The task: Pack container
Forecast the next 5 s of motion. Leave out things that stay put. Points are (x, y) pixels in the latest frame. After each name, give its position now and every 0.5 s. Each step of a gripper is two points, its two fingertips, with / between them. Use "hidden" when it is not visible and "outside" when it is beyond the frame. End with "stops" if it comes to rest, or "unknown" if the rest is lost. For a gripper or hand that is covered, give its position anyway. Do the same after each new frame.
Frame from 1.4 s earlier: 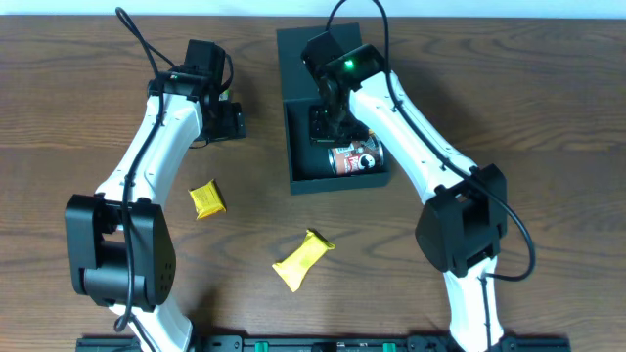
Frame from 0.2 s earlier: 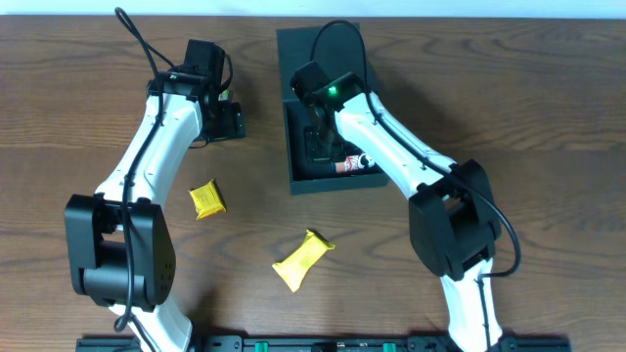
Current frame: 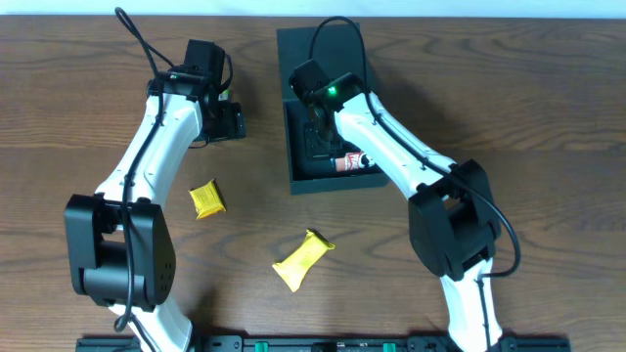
green wrapped snack bar: (221, 102) (221, 102) (221, 102) (221, 102) (221, 102) (221, 103) (222, 107) (220, 112) (215, 115) (203, 122) (239, 131)
left gripper: (238, 127)/(199, 130) (231, 114)/(196, 124) (225, 102)/(193, 117) (223, 91)/(195, 119) (226, 84)/(201, 126) (225, 86)/(205, 126) (224, 97)/(213, 126) (222, 104)/(214, 119) (221, 106)/(208, 118) (209, 110)/(197, 117) (247, 119)/(233, 125)
right gripper: (313, 153)/(350, 148) (345, 129)/(387, 129) (378, 106)/(423, 111) (399, 95)/(448, 103) (404, 100)/(453, 108) (405, 100)/(454, 108) (405, 100)/(454, 108) (405, 100)/(454, 108) (406, 99)/(455, 107) (409, 91)/(457, 100) (450, 82)/(494, 96)

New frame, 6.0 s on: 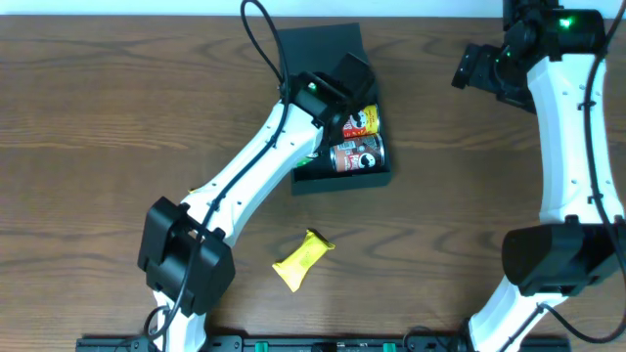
long yellow snack packet: (303, 260) (303, 260) (303, 260) (303, 260) (303, 260) (303, 260) (303, 260) (303, 260) (304, 261) (296, 252) (282, 236)
left gripper: (316, 145)/(303, 151) (286, 130)/(262, 135) (255, 115)/(221, 120) (245, 121)/(207, 123) (241, 128)/(201, 128) (241, 126)/(201, 126) stops
right gripper: (458, 82)/(502, 97) (470, 95)/(516, 107) (483, 107)/(530, 117) (439, 159)/(488, 169) (381, 215)/(430, 229) (325, 238)/(374, 271) (306, 233)/(350, 270) (295, 238)/(334, 272) (299, 245)/(321, 264) (296, 239)/(308, 248) (284, 224)/(296, 232)

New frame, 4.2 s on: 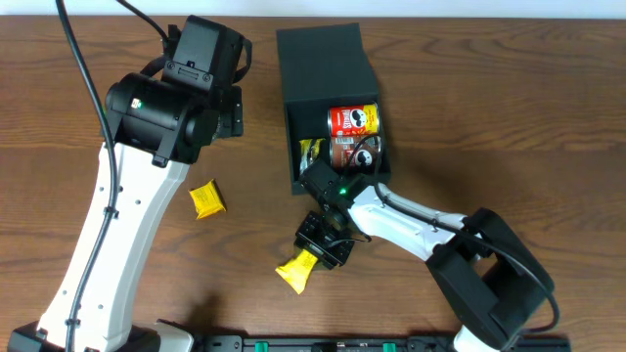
long yellow snack packet: (305, 262) (291, 246) (276, 229) (261, 213) (284, 181) (306, 148) (316, 139) (318, 147) (319, 154) stops
left gripper: (238, 124)/(199, 124) (238, 124)/(199, 124) (238, 124)/(199, 124) (238, 124)/(199, 124) (237, 118)/(197, 119) (236, 112)/(196, 114) (234, 109)/(194, 111) (231, 108)/(191, 109) (213, 112)/(175, 114) (173, 152)/(139, 168) (216, 182)/(179, 206)
right gripper: (303, 248)/(316, 258) (291, 233)/(303, 242) (279, 218)/(290, 225) (267, 202)/(278, 208) (285, 173)/(297, 176) (303, 145)/(316, 144) (310, 138)/(324, 135) (310, 145)/(324, 142) (309, 157)/(329, 152) (345, 161)/(388, 156) (412, 136)/(458, 142)

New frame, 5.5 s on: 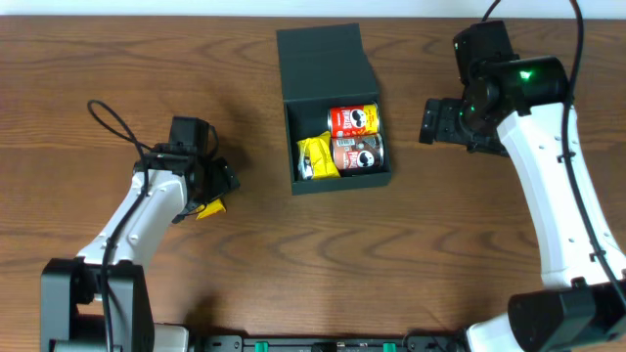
small yellow snack packet: (207, 199) (207, 199) (207, 199) (208, 201) (209, 202) (209, 196) (228, 159) (242, 140) hidden hidden hidden
left gripper: (233, 186)/(183, 215) (236, 193)/(179, 221) (229, 193)/(188, 210) (221, 197)/(197, 206) (219, 198)/(199, 205) (219, 190)/(199, 198) (237, 153)/(218, 158) (263, 131)/(244, 134) (289, 125)/(271, 127) (316, 119)/(298, 119) (319, 124)/(301, 124)

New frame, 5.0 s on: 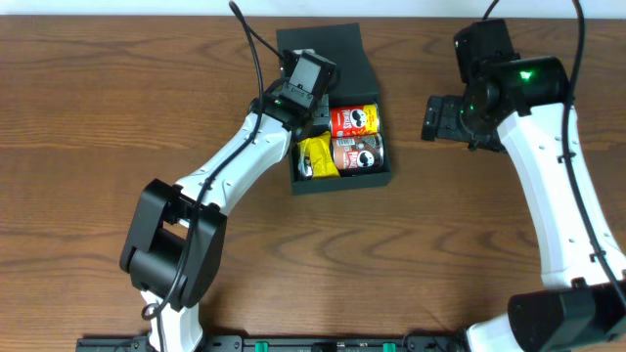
dark box with hinged lid: (333, 110) (333, 110) (333, 110) (333, 110) (333, 110) (333, 109) (336, 102) (338, 94) (334, 100) (334, 109) (338, 113)
brown Pringles can: (357, 153) (357, 153) (357, 153) (357, 153) (357, 153) (357, 152) (357, 147) (357, 137) (346, 146) (340, 157) (348, 161)
red Pringles can: (353, 120) (353, 120) (353, 120) (353, 120) (353, 120) (354, 120) (357, 114) (358, 104) (352, 114) (349, 127) (356, 131)
green wrapped snack bar: (307, 160) (307, 160) (307, 160) (307, 160) (307, 160) (307, 159) (306, 151) (305, 140) (295, 142) (291, 147) (296, 153)
long yellow snack packet: (317, 155) (317, 155) (317, 155) (317, 155) (317, 155) (317, 154) (318, 147) (319, 137) (309, 141) (304, 149) (312, 154)
small yellow snack packet: hidden (310, 131) (310, 131) (310, 131) (310, 131) (310, 130) (312, 122) (313, 112) (307, 114) (304, 121) (310, 125)
left gripper: (319, 124)/(301, 124) (327, 123)/(295, 124) (255, 84)/(225, 97) (244, 72)/(229, 90) (270, 90)/(266, 96) (281, 84)/(279, 88) (287, 79)/(285, 83) (289, 69)/(288, 73) (287, 79)/(285, 83) (282, 111)/(280, 115) (282, 139)/(280, 143)
right gripper: (426, 135)/(471, 143) (426, 134)/(471, 142) (435, 93)/(469, 108) (430, 72)/(449, 90) (423, 67)/(433, 83) (393, 83)/(395, 88) (383, 79)/(384, 84) (385, 70)/(386, 75) (383, 93)/(384, 98) (380, 114)/(381, 118) (388, 116)/(389, 120)

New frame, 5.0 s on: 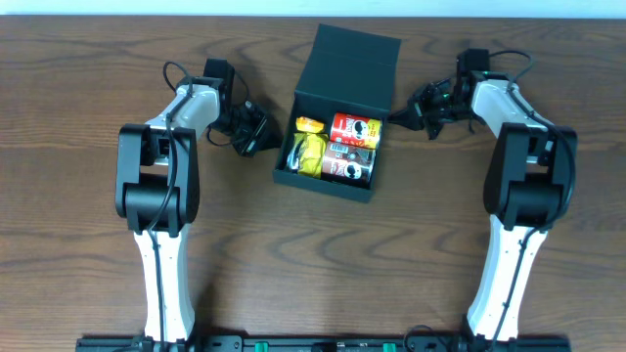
brown Pringles can: (348, 161) (350, 162) (350, 162) (350, 162) (362, 162) (366, 163) (367, 163) (366, 163) (366, 162) (365, 162) (363, 157)
red Pringles can: (356, 131) (357, 131) (357, 131) (357, 131) (365, 131) (368, 131) (369, 131) (369, 130) (370, 130) (369, 129) (366, 124)
green wrapped snack bar: (296, 153) (298, 154) (298, 154) (298, 154) (307, 158) (311, 159) (312, 159) (312, 158) (312, 157) (311, 155) (309, 151)
long yellow snack packet: (312, 154) (314, 155) (314, 155) (314, 155) (324, 159) (328, 159) (329, 159) (329, 158) (329, 158) (328, 157) (325, 153)
small yellow snack packet: (310, 125) (311, 126) (311, 126) (311, 126) (318, 129) (322, 131) (323, 130) (323, 129) (324, 128) (323, 127) (320, 123)
left gripper: (282, 139)/(280, 143) (278, 155)/(276, 159) (272, 157)/(270, 161) (266, 158)/(264, 163) (287, 170)/(285, 174) (275, 147)/(273, 151) (276, 123)/(274, 127) (290, 103)/(289, 107) (304, 82)/(303, 86) (310, 73)/(309, 77) (306, 71)/(305, 75)
right gripper: (388, 116)/(389, 120) (396, 113)/(397, 117) (412, 117)/(414, 121) (428, 121)/(430, 125) (427, 117)/(429, 121) (419, 102)/(421, 106) (413, 93)/(415, 97) (409, 89)/(411, 93) (405, 86)/(407, 89) (401, 84)/(403, 89) (398, 77)/(400, 82)

